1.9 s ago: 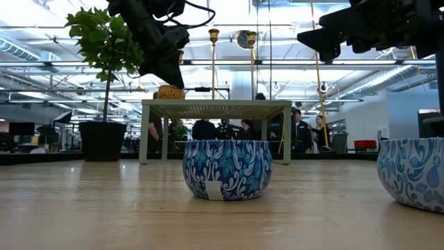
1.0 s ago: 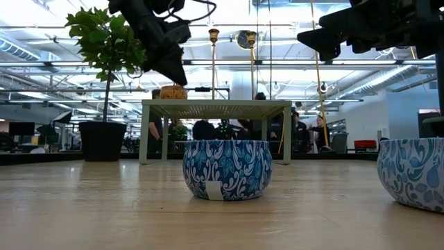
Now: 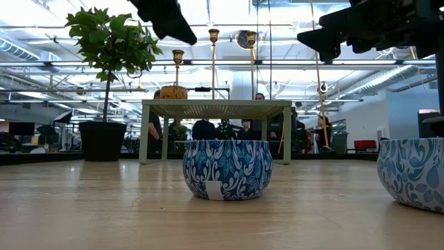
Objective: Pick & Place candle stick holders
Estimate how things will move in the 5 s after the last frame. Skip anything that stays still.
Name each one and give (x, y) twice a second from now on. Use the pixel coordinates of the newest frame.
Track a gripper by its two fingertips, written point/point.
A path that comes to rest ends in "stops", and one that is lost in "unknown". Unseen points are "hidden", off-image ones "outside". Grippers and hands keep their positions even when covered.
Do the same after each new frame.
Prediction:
dark blue floral candle holder: (228, 170) (228, 170) (228, 170) (228, 170) (228, 170) (228, 170) (228, 170) (228, 170) (227, 170) (228, 160) (235, 78)
robot's left gripper: (196, 44)/(196, 42) (220, 45)/(220, 42) (232, 82)/(232, 79) (242, 61)/(237, 45) (242, 118)/(243, 109) (233, 140)/(235, 135) (219, 119)/(206, 115) (222, 118)/(210, 114) (227, 156)/(212, 159) (230, 155)/(230, 155) (251, 58)/(251, 58)
robot's right gripper: (319, 23)/(299, 38) (319, 23)/(299, 38) (319, 23)/(299, 37) (319, 23)/(299, 37) (320, 30)/(299, 43) (320, 29)/(299, 43) (320, 30)/(300, 44) (320, 31)/(300, 44) (321, 33)/(300, 46) stops

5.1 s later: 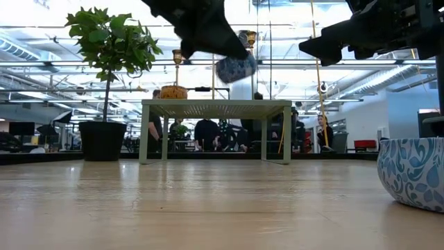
dark blue floral candle holder: (236, 67) (224, 79) (215, 89) (211, 93) stops
white and light blue floral candle holder: (426, 174) (426, 174) (426, 174) (426, 174) (426, 174) (426, 174) (426, 174) (425, 169) (424, 163) (423, 156) (320, 63)
robot's left gripper: (247, 57)/(247, 57) (234, 72)/(234, 72) (221, 88)/(221, 87) (220, 87)/(224, 86) (232, 69)/(236, 67) (217, 14)/(220, 10) (214, 8)/(216, 3) stops
robot's right gripper: (321, 35)/(300, 48) (321, 35)/(300, 48) (321, 36)/(301, 49) (321, 36)/(301, 49) (360, 16)/(322, 40) outside/(375, 21) outside/(418, 94) outside outside outside (331, 42)/(331, 42)

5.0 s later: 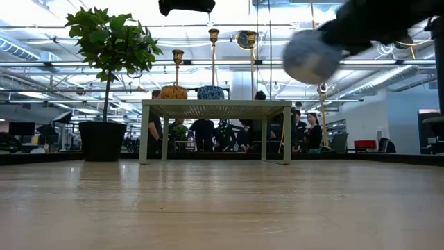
white and light blue floral candle holder: (312, 57) (259, 72) (260, 88) (260, 93) stops
robot's left gripper: (213, 10)/(214, 6) (213, 10)/(214, 6) (212, 11)/(214, 7) (212, 11)/(214, 7) (212, 11)/(214, 7) outside outside (120, 28)/(120, 27) (118, 44)/(118, 44) (119, 62)/(119, 61) (118, 75)/(117, 75)
robot's right gripper: (321, 42)/(321, 42) (256, 65)/(256, 65) (256, 82)/(256, 82) (257, 83)/(257, 84) (255, 79)/(255, 82) (254, 55)/(254, 59) (280, 35)/(279, 40) (308, 51)/(306, 55) (323, 64)/(320, 68) (326, 76)/(323, 81) (327, 81)/(324, 85)

